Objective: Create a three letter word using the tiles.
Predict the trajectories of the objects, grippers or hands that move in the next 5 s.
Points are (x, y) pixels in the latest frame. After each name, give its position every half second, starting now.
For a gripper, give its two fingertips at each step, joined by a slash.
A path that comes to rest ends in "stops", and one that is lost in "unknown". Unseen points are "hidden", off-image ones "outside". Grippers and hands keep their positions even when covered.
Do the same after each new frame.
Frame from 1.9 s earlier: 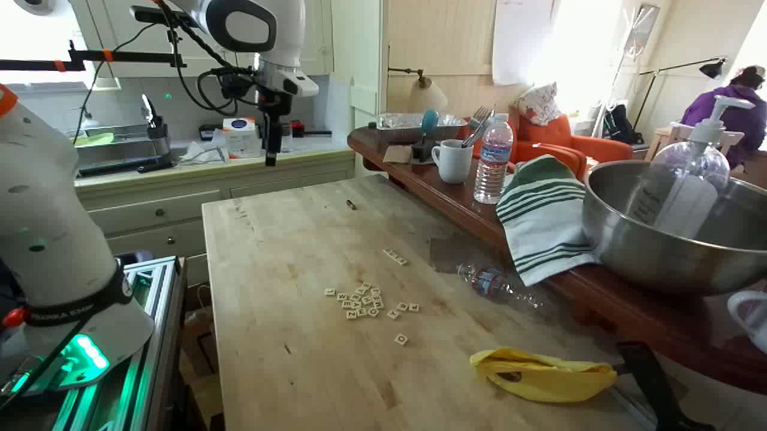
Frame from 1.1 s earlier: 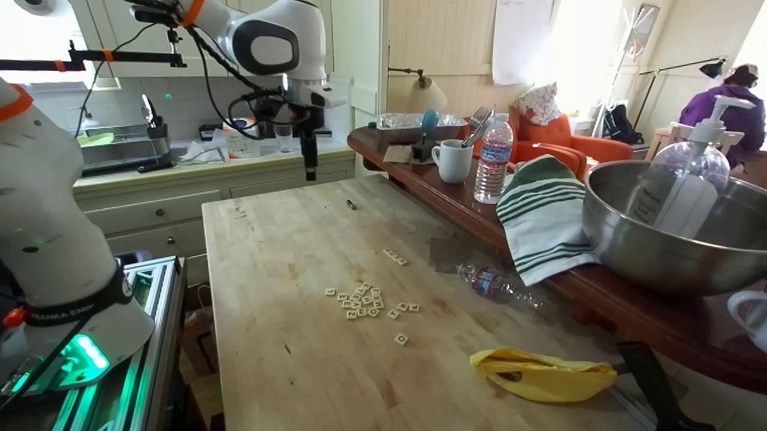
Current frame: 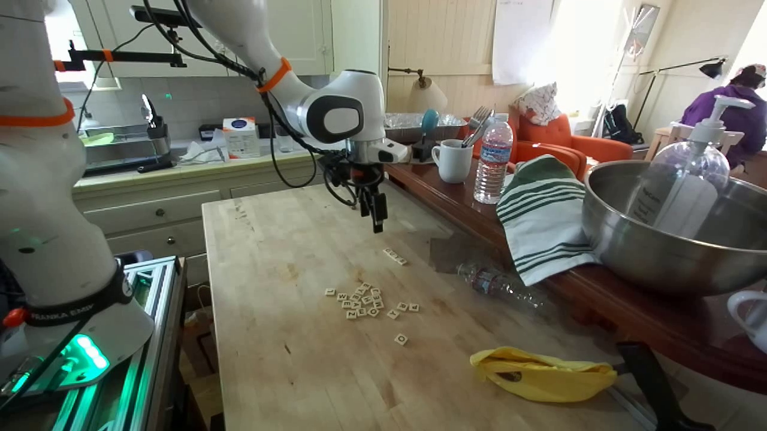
cream letter tile: (403, 262) (403, 262) (403, 262) (403, 262) (403, 262) (403, 262) (403, 262) (406, 264) (409, 269) (414, 273) (417, 274)
cream letter tile: (397, 257) (397, 257) (397, 257) (397, 257) (397, 257) (397, 257) (397, 258) (400, 261) (403, 266) (406, 272) (406, 278)
gripper: (379, 231)/(366, 216) (386, 229)/(371, 216) (395, 239)/(382, 232) (400, 243)/(399, 243) (403, 250)/(402, 249) (401, 253)/(401, 253) (401, 256)/(400, 256) (403, 259)/(403, 259) (407, 263)/(406, 263) (410, 269)/(410, 269) (411, 275)/(411, 274)

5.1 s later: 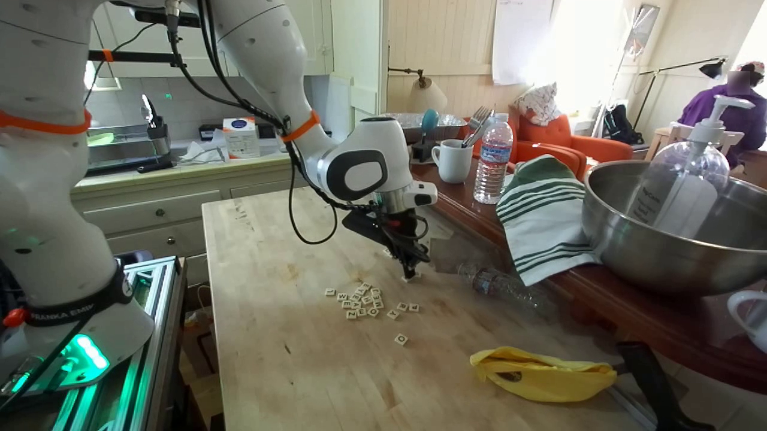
cream letter tile: (401, 306) (401, 306) (401, 306) (401, 306) (400, 306) (400, 302) (400, 302) (400, 301) (399, 298) (394, 292) (391, 276)
gripper: (411, 276)/(411, 276) (403, 291)/(402, 291) (402, 297)/(401, 297) (400, 305)/(400, 305) (396, 299)/(396, 299) (394, 292)/(394, 292) (397, 296)/(397, 296) (400, 299)/(400, 299) (401, 303)/(400, 302) (397, 287)/(397, 287) (391, 273)/(391, 273)

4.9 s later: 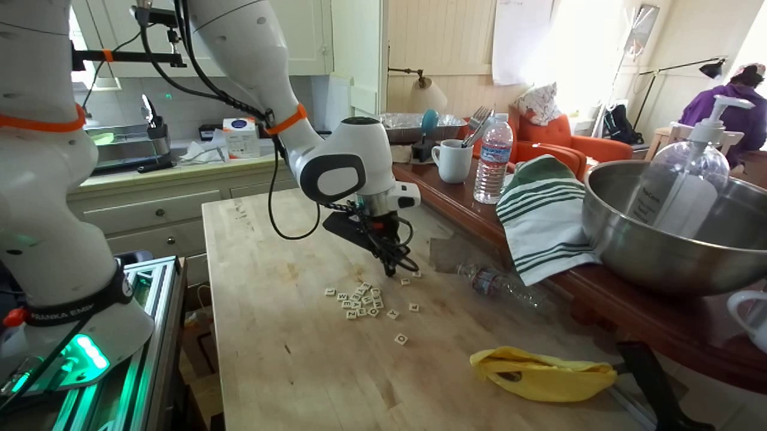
cream letter tile: (391, 277) (392, 272) (392, 271) (392, 271) (393, 270) (395, 266) (396, 261) stops
gripper: (391, 274)/(391, 274) (393, 271)/(393, 270) (399, 266)/(398, 266) (397, 270)/(397, 270) (397, 269)/(397, 269) (400, 266)/(400, 266) (399, 259)/(399, 259) (403, 257)/(402, 257) stops

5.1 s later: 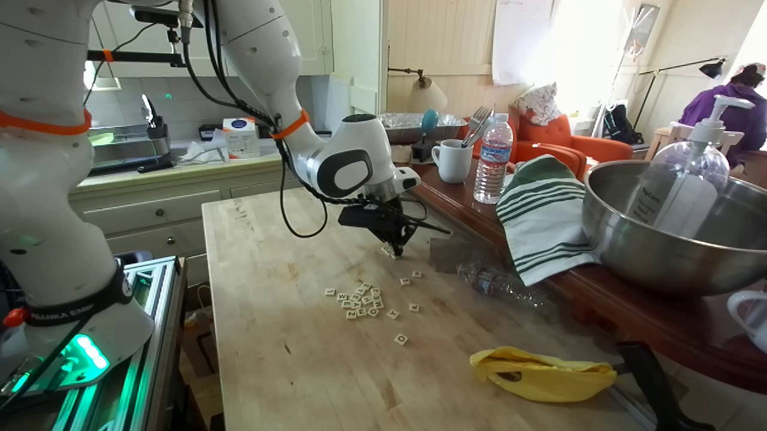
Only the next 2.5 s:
gripper: (400, 253)/(400, 253) (400, 253)/(400, 253) (400, 253)/(400, 253) (400, 251)/(400, 251) (403, 249)/(397, 247) (403, 249)/(384, 240)

